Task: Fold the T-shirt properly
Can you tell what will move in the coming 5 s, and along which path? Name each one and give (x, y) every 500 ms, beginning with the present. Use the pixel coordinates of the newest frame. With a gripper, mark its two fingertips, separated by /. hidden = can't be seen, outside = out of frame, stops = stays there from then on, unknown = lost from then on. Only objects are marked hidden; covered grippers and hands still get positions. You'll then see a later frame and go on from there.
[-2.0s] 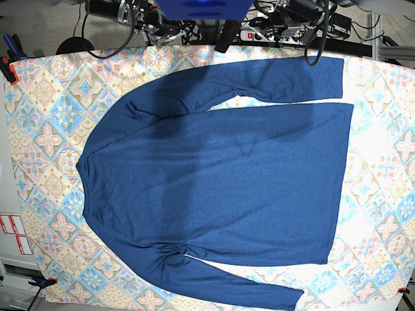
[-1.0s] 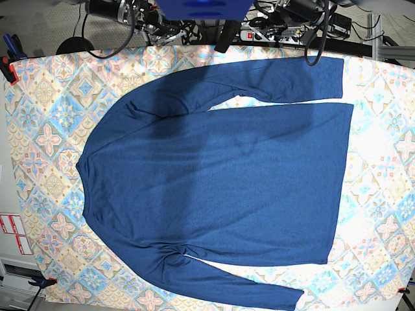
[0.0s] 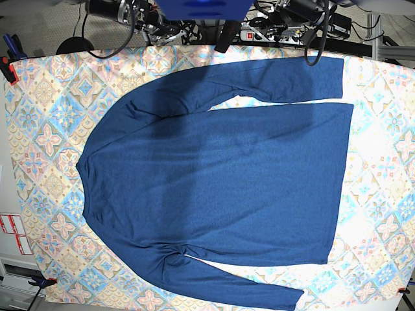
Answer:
robot's left gripper: (261, 20)/(260, 20) (261, 20)/(260, 20) (261, 20)/(260, 20) (261, 20)/(260, 20) (261, 20)/(260, 20) (260, 31)/(260, 31) (262, 4)/(262, 4) (266, 19)/(265, 19) (268, 6)/(267, 6) stops
robot's right gripper: (180, 29)/(180, 29) (180, 29)/(180, 29) (180, 29)/(180, 29) (180, 29)/(180, 29) (180, 29)/(180, 29) (181, 31)/(181, 31) (182, 10)/(181, 9) (169, 22)/(169, 22) (153, 31)/(153, 31) (144, 32)/(144, 32) (135, 34)/(135, 34)

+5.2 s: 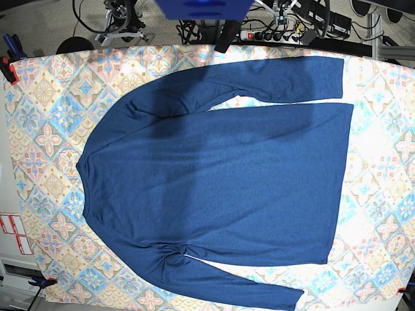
robot's left gripper: (269, 2)/(268, 2) (269, 2)/(268, 2) (280, 3)/(279, 3) outside outside outside (310, 19)/(310, 19) (322, 47)/(321, 47) (322, 57)/(322, 57) (349, 50)/(342, 57) (345, 47)/(338, 54)
robot's right gripper: (133, 36)/(133, 36) (132, 41)/(132, 41) (135, 21)/(135, 20) (110, 2)/(110, 2) outside (71, 8)/(71, 8) (72, 31)/(72, 31) (78, 66)/(78, 66) (87, 78)/(87, 78) (99, 89)/(99, 89) (99, 87)/(99, 87)

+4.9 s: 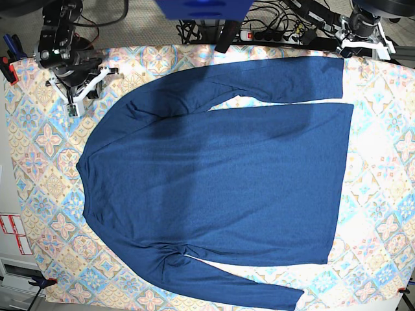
robot's left gripper: (345, 46)/(338, 53) (341, 57)/(335, 64) (340, 60)/(333, 67) (324, 69)/(321, 71) (324, 67)/(323, 68) (326, 65)/(326, 66) stops
robot's right gripper: (99, 87)/(98, 87) (99, 88)/(98, 88) (99, 88)/(98, 88) (100, 89)/(100, 89) (106, 87)/(106, 87) (109, 103)/(103, 104) (112, 117)/(105, 117) (109, 118)/(108, 118) (96, 122)/(96, 122) (101, 116)/(94, 115) (105, 117)/(96, 116)

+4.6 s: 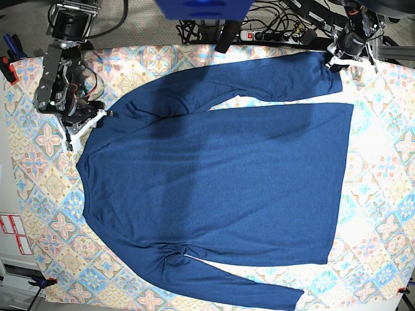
robot's left gripper: (327, 67)/(327, 67) (327, 67)/(327, 67) (327, 67)/(326, 67) (327, 67)/(326, 67) (327, 70)/(326, 70) (327, 71)/(327, 71) (327, 75)/(327, 76) (327, 78)/(327, 79) (327, 78)/(327, 78) (327, 78)/(327, 78) (331, 90)/(331, 91)
robot's right gripper: (103, 114)/(94, 114) (105, 118)/(96, 117) (114, 122)/(106, 120) (115, 121)/(107, 119) (117, 118)/(108, 117) (110, 117)/(110, 117) (109, 113)/(109, 113) (110, 113)/(109, 113) (118, 111)/(110, 110) (113, 116)/(112, 116) (110, 122)/(110, 122)

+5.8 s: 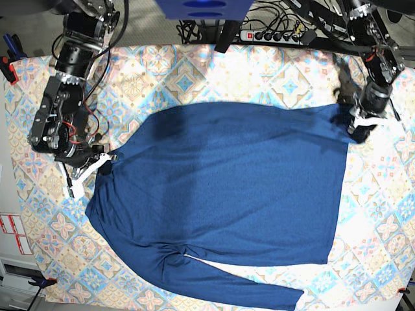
blue long-sleeved T-shirt: (225, 196) (225, 199) (226, 202) (226, 203) (226, 203) (226, 203) (226, 203) (226, 203) (224, 203) (219, 206) (219, 206)
robot's left gripper: (353, 139)/(352, 140) (349, 142)/(349, 143) (351, 154)/(350, 155) (342, 138)/(338, 144) (343, 125)/(338, 131) (337, 104)/(333, 111) (341, 100)/(334, 113) (338, 112)/(332, 125) (341, 124)/(340, 124) (346, 169)/(346, 169) (342, 170)/(342, 171)
robot's right gripper: (110, 162)/(110, 162) (111, 178)/(110, 178) (94, 172)/(94, 172) (95, 155)/(89, 155) (99, 146)/(93, 145) (102, 145)/(96, 145) (105, 146)/(99, 145) (105, 146)/(99, 145) (105, 146)/(98, 145) (105, 146)/(98, 145) (113, 146)/(102, 145)

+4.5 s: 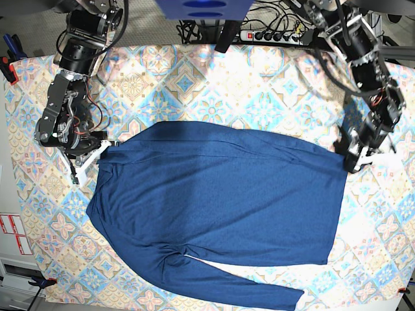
blue long-sleeved T-shirt: (219, 206) (219, 206) (219, 207) (218, 213) (217, 221) (218, 224) stops
robot's left gripper: (346, 169)/(346, 169) (342, 170)/(342, 171) (343, 169)/(343, 169) (342, 169)/(342, 169) (346, 188)/(345, 188) (342, 198)/(342, 198) (338, 204)/(338, 204) (345, 186)/(339, 194) (335, 161)/(329, 169) (328, 160)/(323, 169) (317, 176)/(316, 177)
robot's right gripper: (105, 146)/(98, 145) (113, 146)/(102, 145) (127, 149)/(116, 146) (95, 153)/(95, 153) (95, 164)/(94, 164) (101, 187)/(100, 186) (116, 197)/(113, 196) (120, 181)/(113, 179) (112, 186)/(103, 184) (112, 185)/(103, 183) (113, 176)/(104, 174)

